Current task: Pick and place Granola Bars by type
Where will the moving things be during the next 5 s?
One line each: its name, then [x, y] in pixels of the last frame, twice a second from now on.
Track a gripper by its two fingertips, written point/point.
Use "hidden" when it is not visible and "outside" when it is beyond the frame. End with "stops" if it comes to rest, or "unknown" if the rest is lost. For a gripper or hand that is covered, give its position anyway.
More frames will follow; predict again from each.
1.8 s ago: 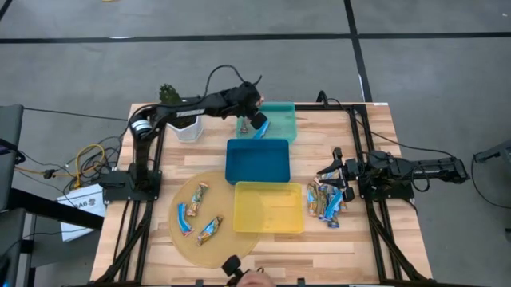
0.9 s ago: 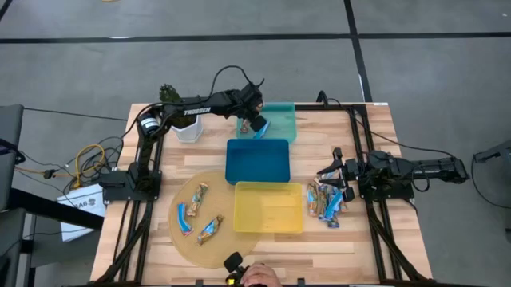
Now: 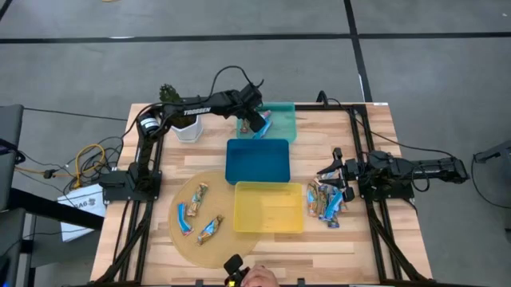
robot's left gripper: [252, 112]/[255, 116] [260, 117]/[263, 122] [251, 139]/[253, 144] [235, 178]/[235, 184] [219, 210]/[219, 216] [192, 226]/[196, 230] [179, 221]/[185, 223] [178, 215]/[183, 217] [176, 217]/[187, 221] [179, 219]/[184, 220] [186, 224]/[186, 224]

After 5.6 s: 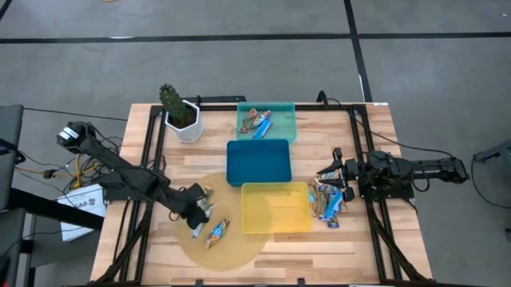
blue and red granola bar: [203, 221] [215, 207] [224, 192] [223, 173] [221, 154] [223, 136] [234, 125] [246, 114] [256, 106] [256, 113] [255, 116]
robot's left gripper: [208, 220]/[208, 221] [228, 204]/[228, 205] [232, 192]/[232, 192] [235, 168]/[235, 169] [229, 141]/[230, 142] [224, 132]/[225, 132] [226, 122]/[227, 123] [248, 110]/[249, 111] [260, 106]/[260, 107] [257, 110]/[258, 110] [253, 110]/[256, 114]

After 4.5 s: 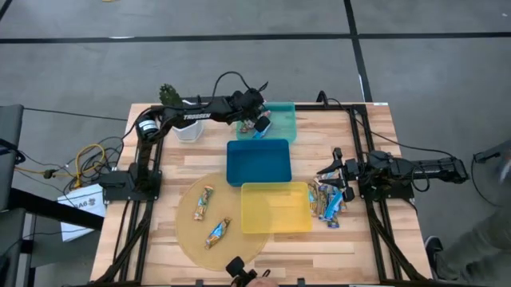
robot's left gripper: [257, 110]/[258, 110] [253, 110]/[256, 114] [255, 109]/[259, 114] [264, 144]/[265, 151] [259, 178]/[258, 186] [230, 186]/[232, 194] [212, 194]/[216, 201] [201, 193]/[206, 199] stops

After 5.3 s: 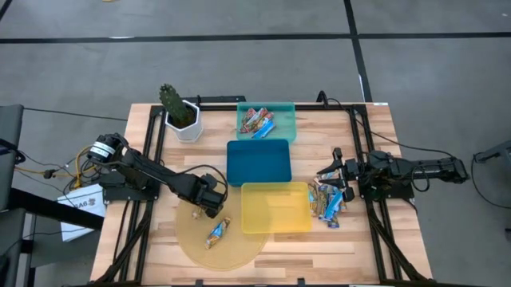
brown and teal granola bar: [203, 203] [208, 201] [213, 200] [229, 192] [239, 184] [239, 165] [238, 145] [243, 151] [242, 157] [244, 159] [245, 159]
robot's left gripper: [203, 196]/[206, 199] [204, 197]/[205, 198] [213, 199]/[214, 199] [232, 194]/[232, 194] [242, 177]/[242, 178] [241, 160]/[242, 161] [237, 138]/[238, 139] [245, 148]/[245, 149] [243, 152]/[243, 153] [240, 150]/[244, 153] [251, 148]/[254, 155]

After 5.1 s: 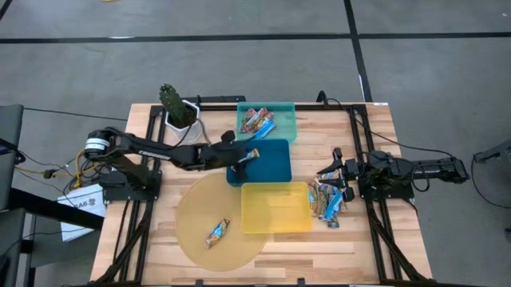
robot's left gripper: [252, 150]/[254, 157] [234, 160]/[235, 168] [230, 168]/[231, 175] [228, 179]/[229, 187] [220, 208]/[219, 215] [210, 228]/[208, 234] [209, 226]/[210, 232] [219, 233]/[220, 240] [217, 229]/[218, 241] [219, 223]/[221, 236] [219, 221]/[222, 234]

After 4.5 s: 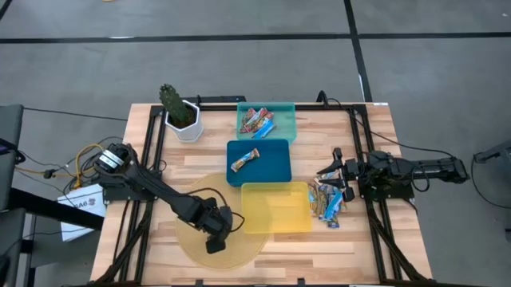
brown and blue granola bar: hidden [216, 231] [215, 230] [214, 230] [213, 230] [212, 230] [218, 217] [225, 204] [232, 191] [231, 157] [230, 137]
robot's left gripper: [219, 223]/[221, 236] [219, 221]/[222, 234] [219, 220]/[222, 233] [219, 221]/[221, 229] [219, 226]/[219, 227] [220, 227]/[220, 229] [230, 208]/[230, 210] [232, 201]/[232, 203] [235, 189]/[236, 191] [236, 150]/[237, 152] [232, 134]/[233, 135]

